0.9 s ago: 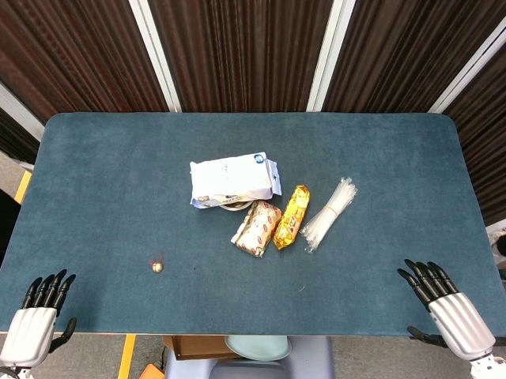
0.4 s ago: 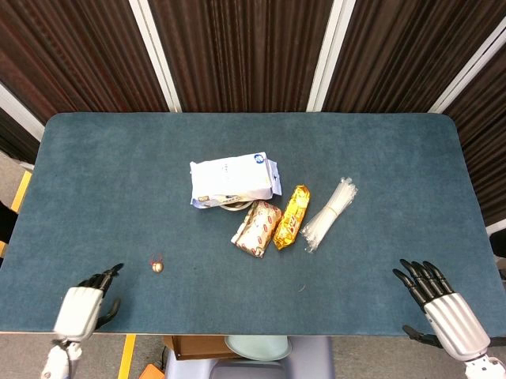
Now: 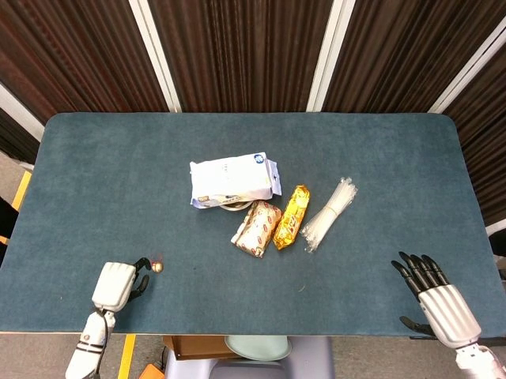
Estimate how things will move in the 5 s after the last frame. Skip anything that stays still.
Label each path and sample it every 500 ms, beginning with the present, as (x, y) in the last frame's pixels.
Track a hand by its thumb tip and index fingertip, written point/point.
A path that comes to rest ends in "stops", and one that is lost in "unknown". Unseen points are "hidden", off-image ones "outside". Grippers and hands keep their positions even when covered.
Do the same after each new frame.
left robot hand: (147, 276)/(149, 268) (154, 268)/(155, 262) (156, 267)/(157, 262) (156, 267)/(157, 262) (155, 266)/(156, 262) (153, 264)/(154, 259) (151, 259)/(152, 255) (152, 259)/(153, 255) (154, 263)/(155, 259) (149, 268)/(153, 249) (91, 306)/(91, 268)

